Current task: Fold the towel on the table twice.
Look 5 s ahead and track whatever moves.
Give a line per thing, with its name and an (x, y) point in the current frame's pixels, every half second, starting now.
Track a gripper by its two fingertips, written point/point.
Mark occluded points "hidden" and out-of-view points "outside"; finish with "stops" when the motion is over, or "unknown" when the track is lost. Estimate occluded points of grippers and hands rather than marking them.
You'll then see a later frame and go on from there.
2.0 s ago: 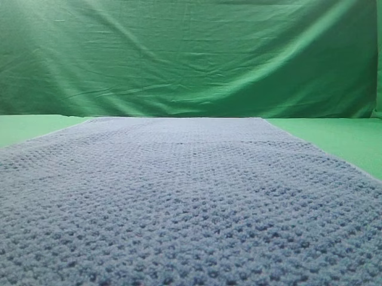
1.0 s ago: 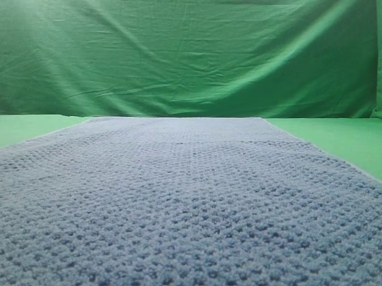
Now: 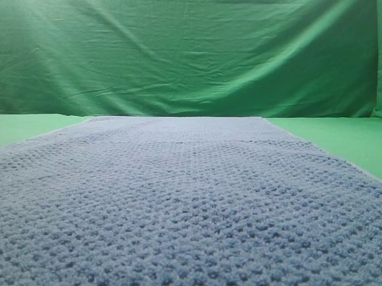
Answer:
left gripper: outside outside outside outside outside (2, 107)/(11, 105) (9, 129)/(30, 127) (7, 134)/(60, 135) (4, 143)/(61, 145) (23, 141)/(52, 143) (36, 139)/(48, 142)
right gripper: outside outside outside outside outside (315, 115)/(325, 116) (289, 133)/(313, 133) (271, 136)/(326, 136) (271, 145)/(324, 146) (275, 146)/(316, 143) (282, 145)/(301, 141)

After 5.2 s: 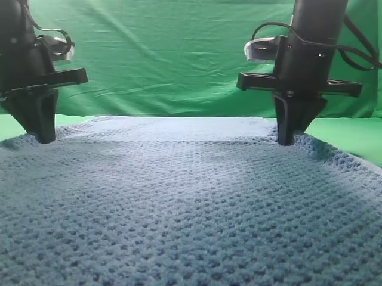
blue knitted towel: (190, 201) (184, 123) (179, 64) (177, 66) (173, 65) (181, 70) (187, 95) (190, 101) (185, 111) (181, 122) (178, 129)
left gripper: (39, 139)/(47, 142) outside outside outside outside outside outside outside (49, 64)/(58, 66) (60, 86)/(68, 87) (68, 104)/(79, 106)
right gripper: (285, 144)/(294, 141) outside outside outside outside outside (358, 49)/(368, 52) (345, 48)/(355, 49) (300, 60)/(310, 59) (283, 86)/(292, 84) (269, 106)/(285, 103)

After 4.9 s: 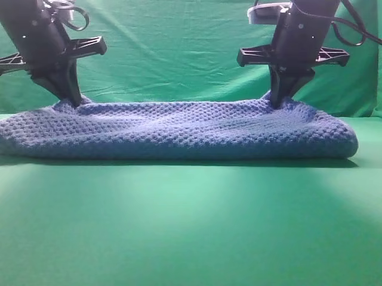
left gripper: (70, 105)/(77, 106) (63, 88)/(82, 90) (54, 15)/(69, 12) outside outside outside outside outside outside outside outside
right gripper: (275, 107)/(283, 105) (263, 88)/(292, 83) (298, 7)/(310, 7) outside outside outside outside outside outside outside outside

